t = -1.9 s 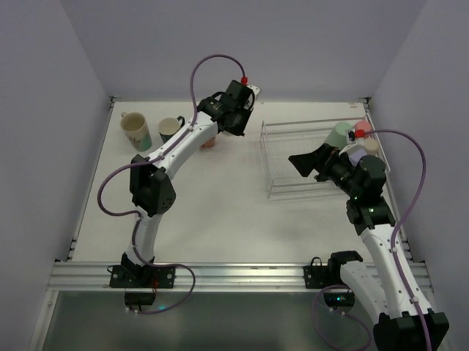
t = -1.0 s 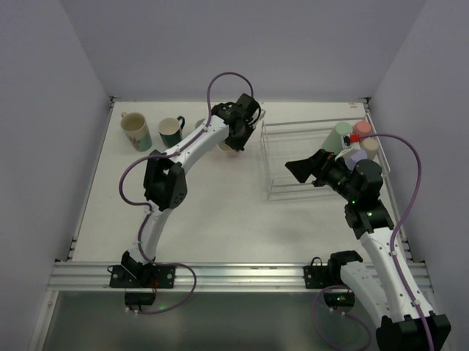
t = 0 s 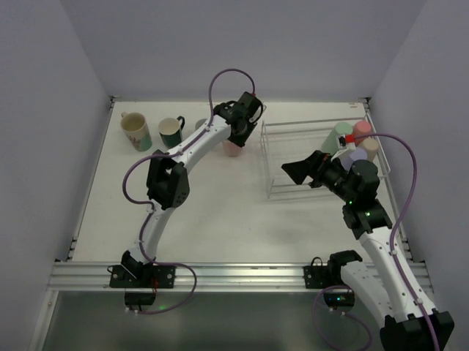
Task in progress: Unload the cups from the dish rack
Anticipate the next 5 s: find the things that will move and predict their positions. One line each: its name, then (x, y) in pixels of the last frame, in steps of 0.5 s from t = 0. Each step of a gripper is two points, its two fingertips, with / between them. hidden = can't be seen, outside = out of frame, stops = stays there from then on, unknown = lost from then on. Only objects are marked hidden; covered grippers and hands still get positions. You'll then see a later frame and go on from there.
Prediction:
lavender cup: (350, 164) (350, 164) (350, 164) (350, 164) (350, 164) (350, 164) (341, 162) (313, 164) (283, 165) (255, 166) (241, 160)
robot's left gripper: (234, 141)/(239, 145) (228, 132)/(244, 141) (219, 102)/(244, 111) (178, 143)/(204, 155) (166, 165)/(192, 177) (166, 166)/(192, 177) (167, 165)/(192, 176) (195, 165)/(214, 176) (228, 161)/(239, 168) (237, 166)/(242, 170) (236, 169)/(236, 169)
robot's right gripper: (283, 165)/(299, 165) (284, 165)/(299, 165) (288, 161)/(304, 161) (303, 151)/(324, 160) (351, 150)/(374, 167) (346, 150)/(367, 164) (344, 150)/(358, 160) (321, 139)/(332, 145) (280, 156)/(283, 153) (272, 160)/(273, 157) (263, 162)/(264, 159)

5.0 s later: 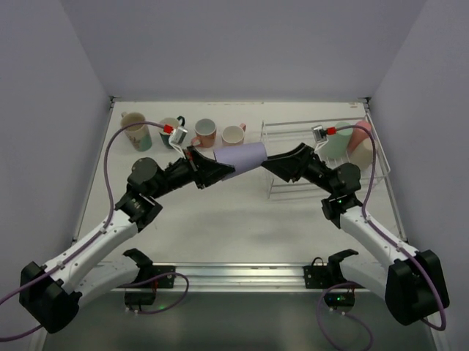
lavender cup: (240, 159) (201, 130) hidden (165, 166) stops
robot's left gripper: (233, 167)/(234, 167) (197, 145)/(197, 145) (181, 171)/(182, 171) (177, 174)/(178, 174) (170, 170)/(178, 171) (161, 160)/(182, 163) (152, 123)/(181, 124) (167, 159)/(190, 169) (172, 162)/(195, 175) stops
robot's right gripper: (263, 163)/(263, 160) (263, 168)/(270, 166) (264, 173)/(276, 171) (264, 174)/(275, 172) (263, 174)/(275, 172) (263, 174)/(275, 172) (271, 167)/(287, 167) (321, 128)/(345, 140) (331, 120)/(354, 133) (328, 126)/(349, 137) (331, 131)/(347, 138)

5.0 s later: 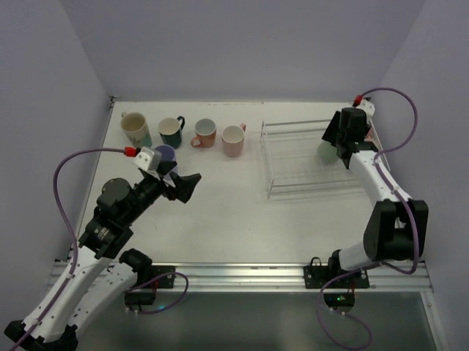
mint green cup: (334, 146) (303, 134) (262, 156) (255, 159) (231, 151) (184, 126) (165, 130) (161, 142) (161, 150) (162, 157) (161, 157)
robot's left gripper: (177, 163)/(200, 175) (204, 161)/(220, 172) (232, 162)/(242, 169) (243, 164)/(247, 170) (242, 166)/(242, 167) (193, 121)/(195, 121) (170, 145)/(172, 145) (168, 152)/(170, 152) (170, 157)/(172, 157) (171, 158)/(172, 158) (163, 156)/(174, 158)
robot's right gripper: (330, 133)/(347, 140) (310, 129)/(321, 133) (276, 153)/(279, 150) (270, 155)/(271, 154) (265, 161)/(264, 159) (269, 168)/(276, 166) (267, 177)/(278, 174) stops

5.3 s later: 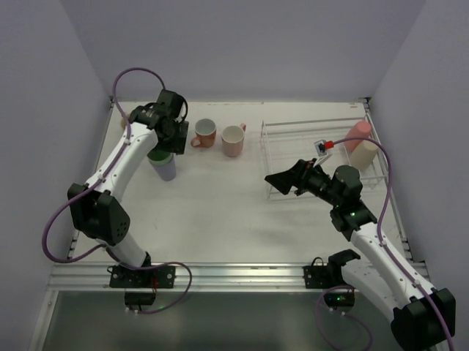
beige cup: (363, 154) (363, 154) hidden hidden (363, 154) (357, 154) (341, 151) (311, 142) (281, 150) (254, 156) hidden
robot's left gripper: (156, 150)/(177, 153) (177, 138)/(203, 146) (189, 164)/(210, 180) (185, 165)/(206, 182) (184, 165)/(206, 181) (185, 165)/(208, 180) (190, 166)/(212, 180) (227, 164)/(243, 174) (251, 168)/(262, 172) (258, 161)/(258, 161) (236, 145)/(238, 145)
robot's right gripper: (266, 177)/(278, 175) (280, 166)/(298, 166) (333, 139)/(353, 151) (357, 135)/(375, 147) (357, 142)/(377, 155) (358, 142)/(372, 151) (340, 142)/(353, 152) (308, 137)/(318, 143) (275, 158)/(279, 158) (265, 161)/(267, 162) (266, 167)/(271, 167)

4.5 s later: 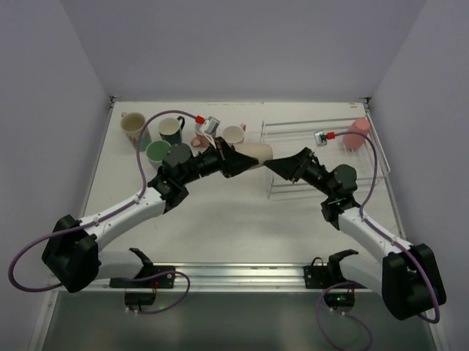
beige cup: (253, 156) hidden (195, 175) (192, 177) (188, 179) stops
coral cup: (357, 135) (357, 135) (357, 135) (357, 135) (357, 135) (357, 135) hidden hidden (357, 134) (347, 131) (307, 136)
robot's left gripper: (257, 160)/(258, 161) (234, 145)/(236, 146) (206, 189)/(208, 190) (198, 186)/(200, 187) (186, 179)/(209, 188) (185, 147)/(210, 154) (178, 161)/(201, 174) (176, 162)/(199, 175) (174, 162)/(198, 174) (174, 161)/(198, 173) (188, 161)/(210, 172)
robot's right gripper: (265, 162)/(267, 162) (267, 167)/(272, 166) (271, 167)/(284, 164) (271, 168)/(284, 165) (272, 167)/(286, 166) (286, 150)/(304, 155) (332, 122)/(354, 134) (347, 121)/(367, 133) (350, 120)/(368, 129) (349, 123)/(363, 131) (319, 115)/(331, 123)

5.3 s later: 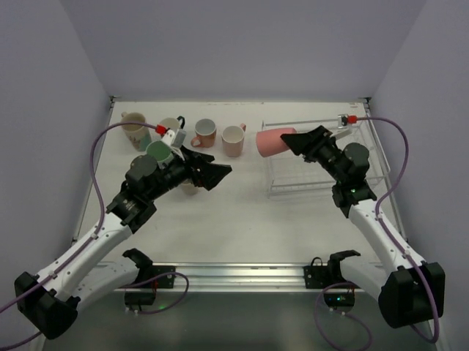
coral cup: (276, 142) (261, 156) (250, 161) (217, 151) (186, 152) (182, 164) (182, 169) (183, 174) (187, 175) stops
robot's left gripper: (214, 158)/(231, 167) (243, 165)/(250, 171) (249, 168)/(250, 169) (223, 148)/(224, 149) (192, 171)/(193, 171) (193, 174)/(194, 174) (191, 177)/(192, 177) (191, 183)/(192, 183) (187, 179)/(196, 183) (177, 155)/(202, 165) (114, 121)/(149, 120)
robot's right gripper: (284, 135)/(291, 138) (270, 154)/(271, 155) (264, 157)/(264, 157) (260, 167)/(263, 167) (265, 175)/(277, 171) (265, 177)/(278, 173) (264, 178)/(277, 174) (264, 178)/(277, 175) (264, 179)/(277, 175) (265, 179)/(278, 174) (295, 161)/(314, 154)

